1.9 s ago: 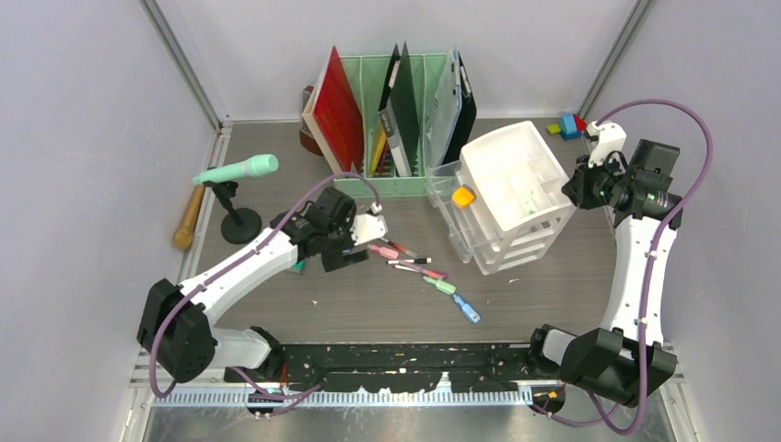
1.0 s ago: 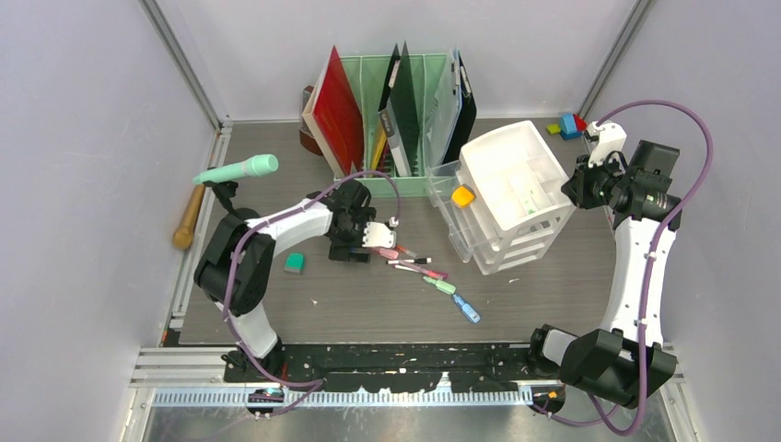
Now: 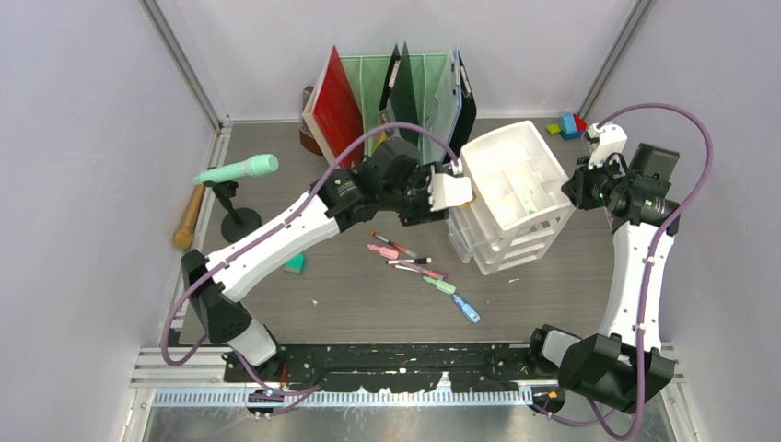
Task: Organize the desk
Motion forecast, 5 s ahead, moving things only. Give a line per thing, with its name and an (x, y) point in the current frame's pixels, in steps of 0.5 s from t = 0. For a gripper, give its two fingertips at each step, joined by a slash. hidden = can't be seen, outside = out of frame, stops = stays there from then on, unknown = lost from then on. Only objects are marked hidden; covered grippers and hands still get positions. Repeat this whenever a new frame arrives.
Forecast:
robot's left gripper: (430, 190)/(433, 213) (470, 199)/(476, 225) (437, 174)/(449, 217) (312, 238)/(312, 275) (298, 244)/(293, 277) (299, 253)/(296, 274) (362, 223)/(363, 244) (439, 181)/(448, 199) (463, 192)/(474, 210) (447, 182)/(463, 208) (431, 171)/(451, 202)

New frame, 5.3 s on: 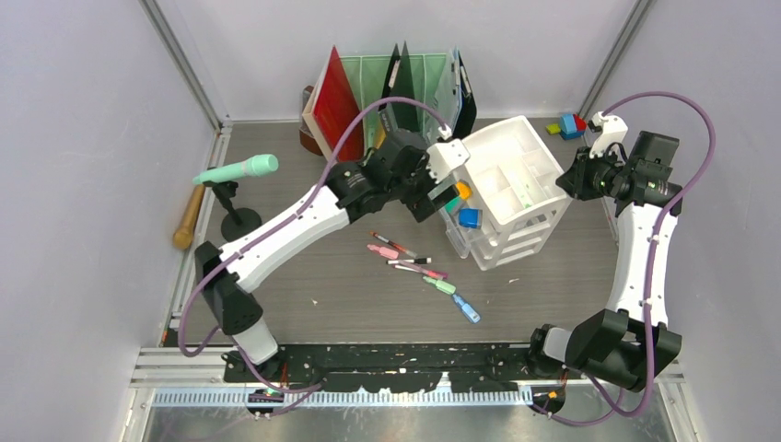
clear plastic drawer: (470, 197) (473, 195) (502, 186) stops
clear plastic drawer: (476, 216) (477, 216) (492, 214) stops
robot's left gripper: (414, 169)/(436, 203) (422, 193)/(441, 224) (451, 184)/(474, 210) (451, 192)/(476, 216) (428, 200)/(452, 222) (452, 204)/(468, 199) (462, 209)/(473, 200) (462, 216)/(471, 206) (464, 216)/(472, 205) (468, 211)/(475, 201) (470, 211)/(474, 202)

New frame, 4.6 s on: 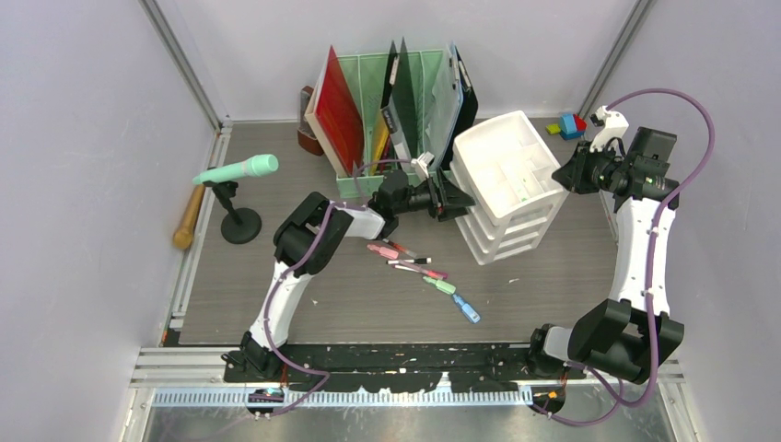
clear plastic drawer: (491, 211) (491, 211) (490, 211) (484, 212) (482, 213) (481, 213) (481, 214) (481, 214) (481, 214) (479, 214) (473, 215)
robot's left gripper: (470, 211)/(476, 201) (469, 212)/(473, 203) (465, 218)/(468, 210) (456, 217)/(459, 209) (447, 223)/(450, 217) (444, 224)/(450, 220) (441, 192)/(450, 209) (454, 208)/(445, 237) (460, 217)/(444, 243) (457, 223)/(439, 245) (447, 228)/(430, 249)

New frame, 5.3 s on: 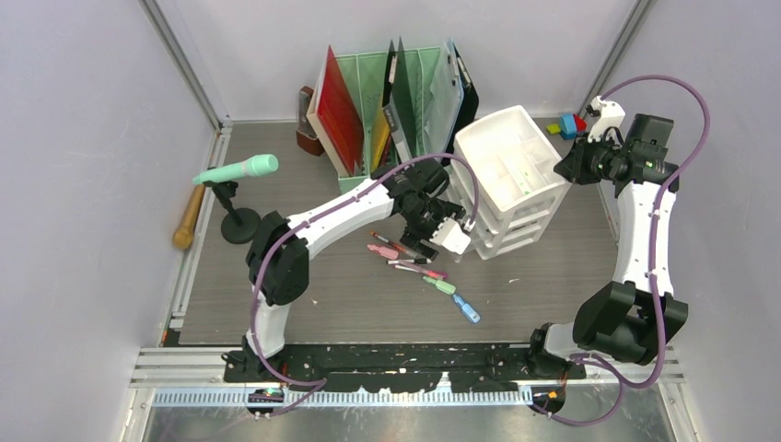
red-orange pen: (394, 245) (394, 245) (394, 245) (390, 244) (375, 238) (360, 232) (351, 227) (383, 200) (423, 194) (439, 198) (443, 193)
robot's left gripper: (445, 226)/(427, 252) (434, 198)/(430, 236) (383, 220)/(384, 250) (389, 217)/(393, 243) (382, 224)/(385, 245) (368, 231)/(369, 232) (327, 231)/(328, 232) (357, 206)/(357, 207) (418, 213)/(418, 214) (435, 208)/(436, 207) (440, 205)/(441, 204)

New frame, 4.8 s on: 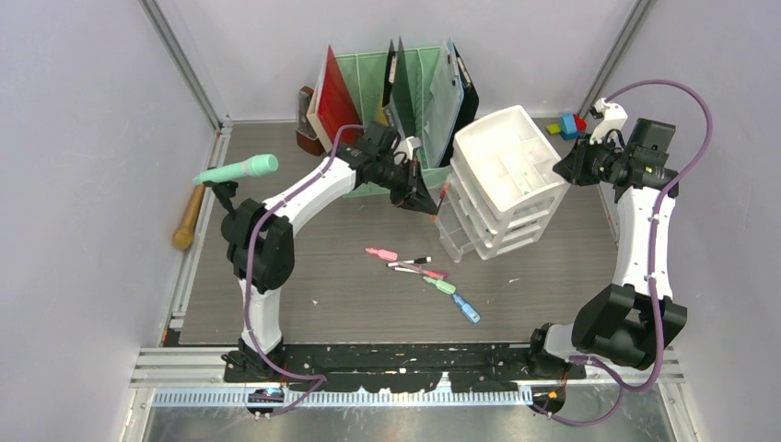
red-orange pen: (442, 198) (444, 198) (443, 213) stops
robot's left gripper: (436, 212)/(436, 211) (442, 202)/(445, 199) (443, 208)/(450, 203) (413, 206)/(426, 210) (401, 240)/(408, 258) (420, 254)/(419, 273) (421, 263)/(419, 278) (421, 267)/(420, 274) (419, 266)/(418, 269) (414, 249)/(414, 252) (435, 212)/(436, 216)

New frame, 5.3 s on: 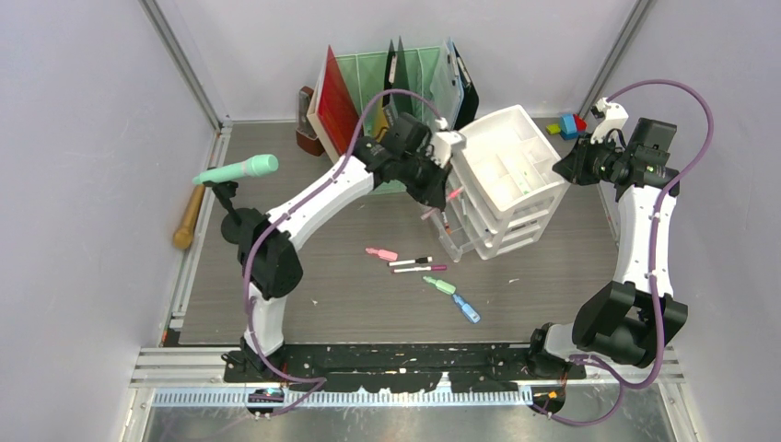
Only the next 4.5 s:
pink pen: (442, 204) (451, 206) (455, 219) stops
white marker with black cap: (410, 261) (410, 261) (410, 261) (410, 261) (410, 261) (410, 261) (410, 261) (411, 260) (408, 254) (410, 230)
robot's left gripper: (442, 203)/(444, 205) (447, 199)/(450, 198) (444, 200)/(455, 194) (422, 196)/(434, 200) (400, 241)/(409, 256) (406, 246)/(412, 261) (410, 251)/(414, 264) (414, 255)/(416, 261) (413, 254)/(414, 256) (417, 229)/(417, 230)

